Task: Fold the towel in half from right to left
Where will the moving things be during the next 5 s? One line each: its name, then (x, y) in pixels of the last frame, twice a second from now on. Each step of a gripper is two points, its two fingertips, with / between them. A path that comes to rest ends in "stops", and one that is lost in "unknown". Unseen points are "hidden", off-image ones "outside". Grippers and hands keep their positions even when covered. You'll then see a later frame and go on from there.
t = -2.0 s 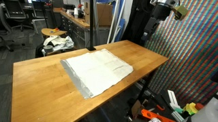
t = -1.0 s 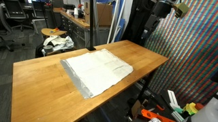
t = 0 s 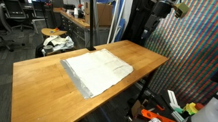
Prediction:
gripper: (147, 37)/(144, 38) (147, 37)/(144, 38) (148, 43)/(145, 43) (143, 51)/(140, 52) (138, 53)/(132, 53) (138, 56)/(131, 57) (136, 59)/(128, 58) (135, 60)/(128, 60) (134, 64)/(128, 64) (132, 66)/(127, 67) (132, 68)/(127, 69)

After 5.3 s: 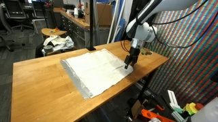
white towel: (98, 70) (98, 70) (98, 70) (98, 70) (97, 71) (96, 71) (95, 71) (94, 72) (93, 72) (92, 73) (91, 74)
gripper: (131, 68)/(126, 69) (129, 70)/(127, 71) (128, 70)/(128, 70) (128, 66)/(127, 67) (126, 66)/(125, 66) (117, 66)/(117, 66) (112, 68)/(112, 69) (109, 73)/(108, 74) (103, 77)/(102, 77) (98, 80)/(97, 81) (97, 84)/(97, 85)

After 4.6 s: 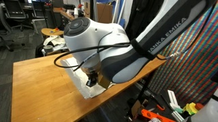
gripper: (98, 81)/(97, 82) (97, 85)/(96, 86) (93, 90)/(93, 91) (95, 84)/(90, 92) (101, 77)/(93, 90) (103, 78)/(96, 91) (104, 75)/(97, 86) (107, 75)/(100, 84) (107, 79)/(100, 87) (109, 82)/(102, 89) (111, 82)/(103, 87)

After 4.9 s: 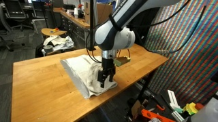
gripper: (111, 82)/(103, 87) (113, 80)/(106, 85) (113, 79)/(106, 84) (113, 78)/(106, 82) (110, 68)/(103, 72) (103, 60)/(96, 64) (99, 58)/(92, 60) (102, 56)/(94, 58) (106, 58)/(98, 58) (106, 59)/(99, 59) (108, 60)/(100, 60)

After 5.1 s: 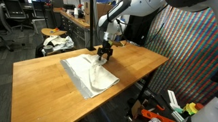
gripper: (108, 60)/(100, 61) (106, 62)/(102, 62) (104, 61)/(103, 61) (100, 56)/(100, 56) (95, 55)/(95, 55) (86, 58)/(85, 58) (76, 62)/(76, 62) (63, 58)/(63, 58) (63, 58)/(63, 58) (66, 46)/(66, 46) (70, 42)/(69, 41)

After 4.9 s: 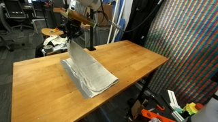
gripper: (69, 43)/(69, 43) (71, 40)/(71, 40) (69, 49)/(68, 49) (62, 54)/(62, 54) (63, 54)/(62, 54) (66, 56)/(63, 56) (75, 53)/(63, 53) (92, 57)/(79, 57) (95, 74)/(84, 78) (96, 80)/(86, 87) (97, 82)/(89, 89)

